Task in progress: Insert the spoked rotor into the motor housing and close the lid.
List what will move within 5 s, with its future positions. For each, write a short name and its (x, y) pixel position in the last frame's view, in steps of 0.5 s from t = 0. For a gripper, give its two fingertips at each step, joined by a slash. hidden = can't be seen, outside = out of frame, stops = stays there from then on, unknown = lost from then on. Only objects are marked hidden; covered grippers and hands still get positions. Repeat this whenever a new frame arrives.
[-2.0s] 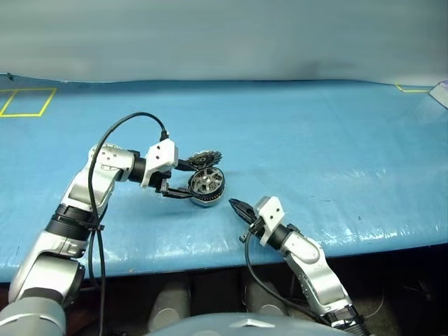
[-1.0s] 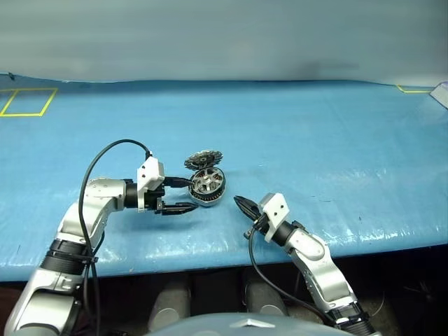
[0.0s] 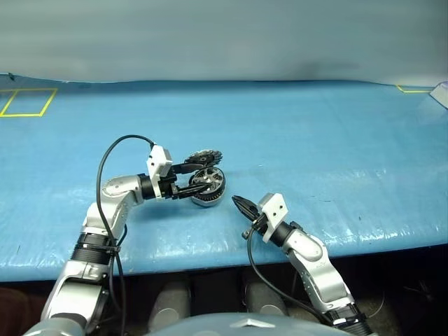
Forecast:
left gripper: (204, 166)/(212, 185) (204, 166)/(212, 183) (205, 169)/(211, 181) (205, 172)/(210, 182) (204, 173)/(209, 182) (204, 176)/(206, 180) (204, 176)/(207, 181) (204, 180)/(208, 188) (205, 183)/(209, 194) (202, 178)/(209, 194) (198, 179)/(206, 196)

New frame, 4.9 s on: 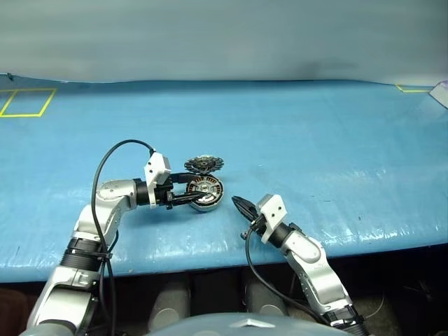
hinged silver housing lid: (204, 165) (204, 165) (204, 165) (204, 165) (204, 166) (204, 165) (203, 169) (201, 178) (199, 186) (197, 190) (197, 191)
left gripper: (198, 177)/(206, 194) (197, 185)/(203, 204) (195, 186)/(201, 205) (192, 183)/(200, 202) (190, 183)/(199, 201) (189, 184)/(198, 202) (186, 186)/(195, 204) (182, 189)/(190, 207) (177, 193)/(185, 211) stops
right gripper: (232, 197)/(234, 196) (221, 189)/(223, 188) (206, 190)/(208, 188) (201, 192)/(203, 190) (210, 183)/(212, 181) (225, 168)/(227, 166) (226, 159)/(228, 158) (211, 168)/(213, 166) (198, 176)/(200, 174) (197, 187)/(199, 185) (196, 187)/(198, 185)

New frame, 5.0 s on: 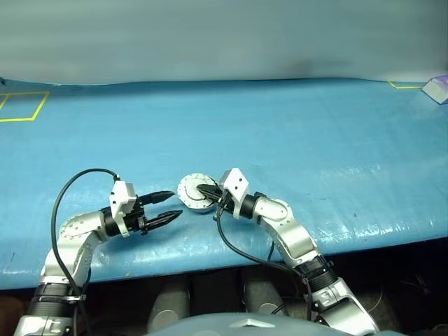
left gripper: (175, 193)/(183, 211) (180, 190)/(189, 208) (181, 189)/(190, 208) (180, 190)/(189, 208) (178, 191)/(187, 208) (177, 191)/(185, 208) (182, 193)/(190, 211) (184, 194)/(192, 212) (185, 192)/(194, 208) (186, 189)/(195, 203) (188, 186)/(197, 198)
right gripper: (196, 187)/(198, 185) (194, 187)/(203, 176) (189, 189)/(207, 171) (185, 196)/(203, 175) (186, 195)/(200, 177) (190, 193)/(204, 175) (194, 193)/(207, 174) stops

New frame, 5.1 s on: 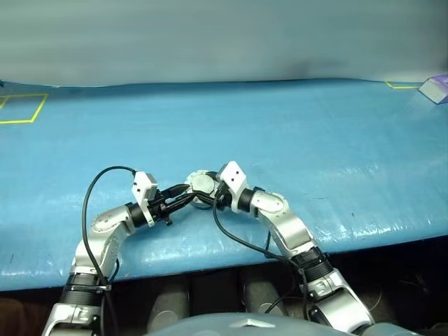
round silver motor housing: (204, 190) (204, 190) (207, 191) (208, 192) (210, 192) (210, 192) (209, 192) (209, 191) (208, 188) (223, 176) (231, 132)
hinged silver housing lid: (204, 187) (204, 187) (206, 188) (207, 189) (210, 189) (210, 189) (209, 189) (209, 188) (208, 186) (223, 174) (231, 129)
left gripper: (190, 186)/(196, 194) (192, 187)/(193, 189) (194, 187)/(195, 189) (194, 188)/(195, 190) (198, 190)/(199, 192) (198, 190)/(199, 192) (197, 189)/(199, 191) (197, 189)/(198, 191) (195, 190)/(197, 192) (204, 172)/(207, 174) (205, 167)/(208, 161)
right gripper: (193, 191)/(206, 173) (193, 190)/(206, 174) (195, 192)/(209, 175) (196, 193)/(215, 171) (218, 189)/(237, 183) (221, 190)/(227, 192) (218, 185)/(225, 195) (218, 188)/(225, 195) (219, 185)/(225, 193) (234, 173)/(237, 181) (246, 132)/(248, 145)

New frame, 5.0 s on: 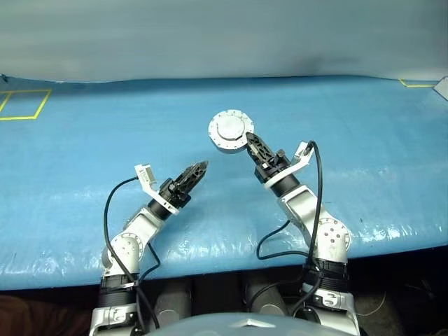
round silver motor housing: (231, 132) (216, 134) (219, 132) (204, 139) (204, 141) (204, 144) (206, 149) (196, 154) (163, 162) (142, 164) (134, 166)
hinged silver housing lid: (231, 129) (216, 132) (219, 130) (204, 138) (204, 141) (204, 143) (206, 148) (196, 154) (163, 162) (142, 163) (133, 162)
left gripper: (205, 167)/(208, 161) (212, 155)/(213, 145) (209, 150)/(209, 137) (204, 150)/(206, 134) (201, 148)/(203, 132) (201, 149)/(203, 134) (203, 153)/(206, 139) (195, 159)/(199, 145) (162, 168)/(168, 153) (140, 165)/(147, 149) (97, 151)/(119, 136)
right gripper: (246, 132)/(248, 145) (232, 134)/(235, 147) (228, 141)/(231, 150) (217, 149)/(221, 160) (217, 151)/(220, 162) (216, 154)/(219, 163) (217, 153)/(221, 164) (220, 156)/(227, 163) (211, 178)/(224, 172) (209, 178)/(224, 169) (210, 177)/(225, 167)

